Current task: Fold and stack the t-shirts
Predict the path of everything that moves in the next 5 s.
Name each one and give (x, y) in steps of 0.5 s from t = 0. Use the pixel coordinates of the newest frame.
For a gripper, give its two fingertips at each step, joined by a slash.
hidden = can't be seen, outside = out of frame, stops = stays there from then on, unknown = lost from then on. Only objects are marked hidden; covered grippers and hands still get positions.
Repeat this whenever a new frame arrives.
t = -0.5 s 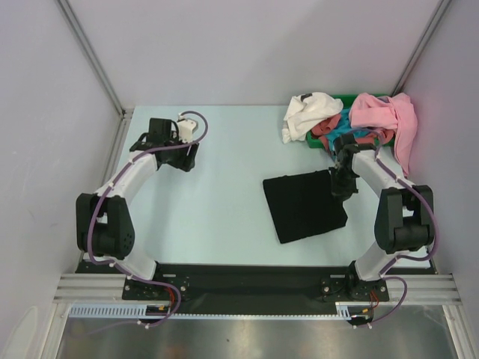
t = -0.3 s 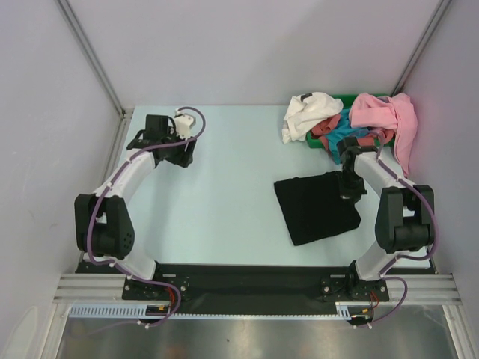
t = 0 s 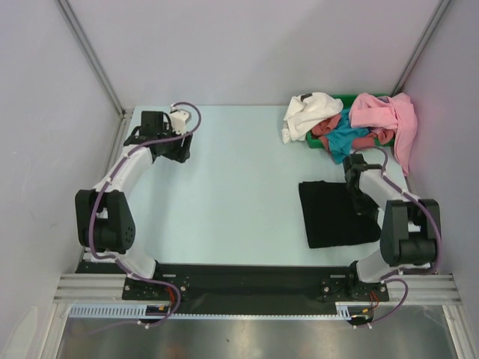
folded black t-shirt: (339, 214) (354, 219) (370, 223) (380, 227) (380, 227) (380, 227) (379, 226) (378, 226) (379, 226) (384, 227) (384, 227)
robot's left gripper: (176, 150)/(189, 156) (177, 149)/(190, 155) (176, 149)/(189, 155) (175, 149)/(188, 155) (172, 149)/(185, 154) (171, 149)/(184, 154) (171, 149)/(184, 155) (171, 154)/(184, 159) (170, 155)/(183, 160) (166, 156)/(179, 160) (166, 157)/(179, 162)
robot's right gripper: (374, 218)/(374, 218) (413, 231)/(413, 231) (418, 241)/(422, 240) (416, 188)/(441, 190) (332, 192)/(352, 194) (344, 201)/(355, 203) (348, 197)/(348, 197) (331, 204)/(338, 205) (334, 209)/(334, 209) (351, 204)/(351, 204) (342, 202)/(351, 202)

